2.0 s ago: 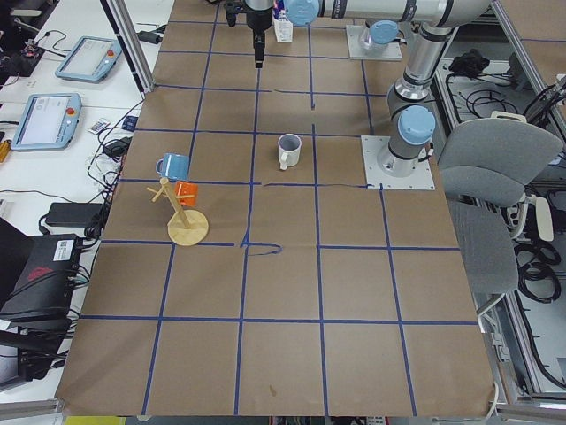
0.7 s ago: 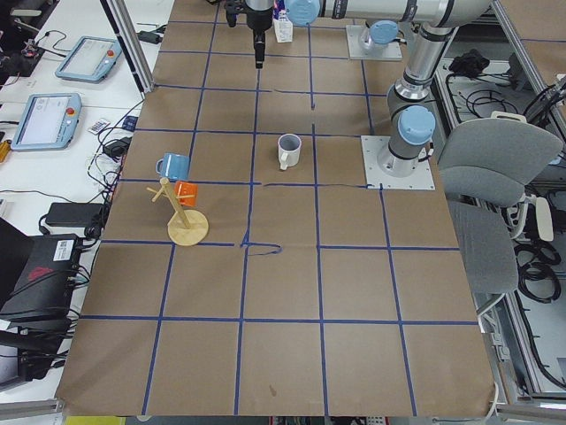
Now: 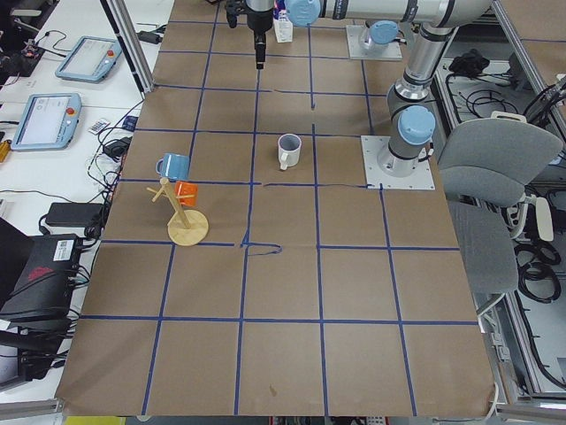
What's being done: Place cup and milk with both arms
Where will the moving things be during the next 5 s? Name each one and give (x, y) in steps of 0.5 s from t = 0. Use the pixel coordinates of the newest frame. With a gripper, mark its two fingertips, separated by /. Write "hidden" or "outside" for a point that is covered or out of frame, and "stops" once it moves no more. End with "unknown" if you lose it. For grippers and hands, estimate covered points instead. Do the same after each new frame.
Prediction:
white mug: (289, 151) (289, 151) (289, 151) (289, 151) (289, 151) (287, 145) (280, 129) (274, 113) (278, 95) (280, 82) (280, 82)
robot's left gripper: (260, 70)/(259, 51) (265, 72)/(264, 54) (275, 92)/(273, 74) (282, 125)/(281, 107) (291, 144)/(291, 128) (291, 143)/(291, 137) (284, 135)/(284, 134) (272, 101)/(271, 101) (277, 76)/(277, 76) (279, 71)/(278, 71) (280, 72)/(277, 69)
robot's right gripper: outside outside outside outside outside outside outside outside outside (282, 0)/outside (284, 6)/outside

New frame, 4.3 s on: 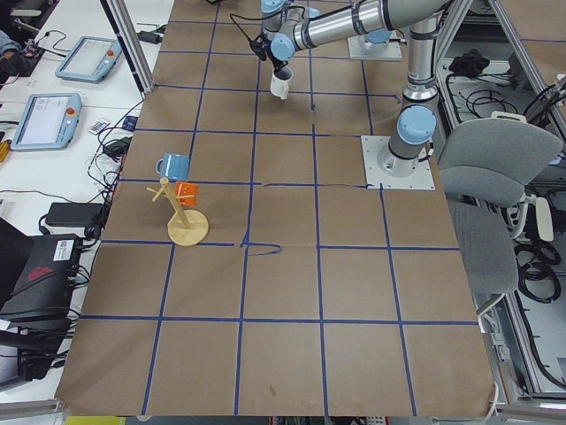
blue and white milk carton: hidden hidden hidden (282, 20) (277, 21) (272, 21) (265, 29) (259, 44) (262, 50) (267, 55) (272, 58)
robot's left gripper: (278, 72)/(278, 72) (279, 71)/(278, 71) (275, 68)/(268, 57) (266, 62)/(261, 47) (266, 64)/(264, 47) (268, 68)/(267, 50) stops
robot's right gripper: outside (284, 4)/outside (286, 8)/outside (286, 7)/outside (285, 5)/outside (276, 0)/outside (267, 7)/(268, 2) (261, 27)/(263, 22) (266, 38)/(268, 33) (273, 46)/(275, 40) (273, 48)/(276, 38)

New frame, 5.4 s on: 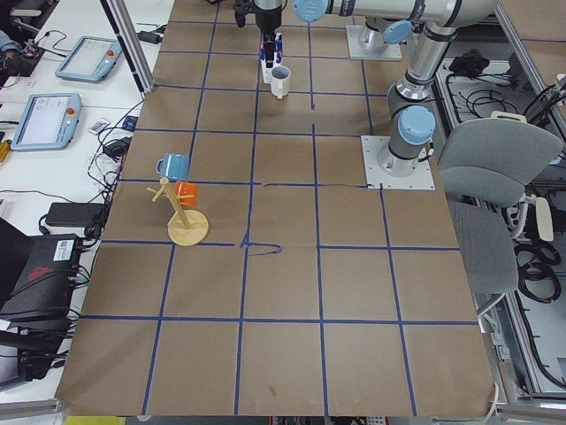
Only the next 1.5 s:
robot's right gripper: (268, 39)/(273, 27) (262, 7)/outside outside outside

